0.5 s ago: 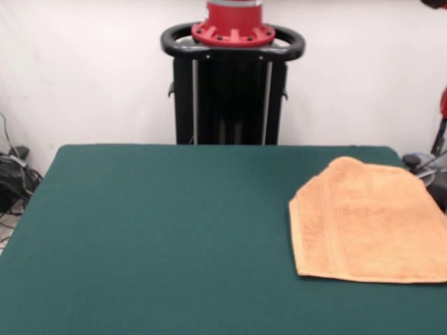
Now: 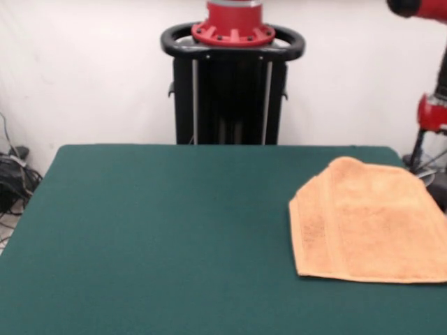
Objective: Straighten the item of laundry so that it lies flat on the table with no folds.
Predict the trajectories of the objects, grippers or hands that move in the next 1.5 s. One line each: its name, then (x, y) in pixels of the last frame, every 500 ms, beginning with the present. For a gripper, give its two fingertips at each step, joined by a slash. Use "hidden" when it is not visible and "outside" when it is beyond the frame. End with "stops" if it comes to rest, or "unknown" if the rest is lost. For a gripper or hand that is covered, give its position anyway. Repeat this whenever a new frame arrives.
gripper: outside/(424, 166) (440, 171)/(414, 167) outside/(439, 175) outside

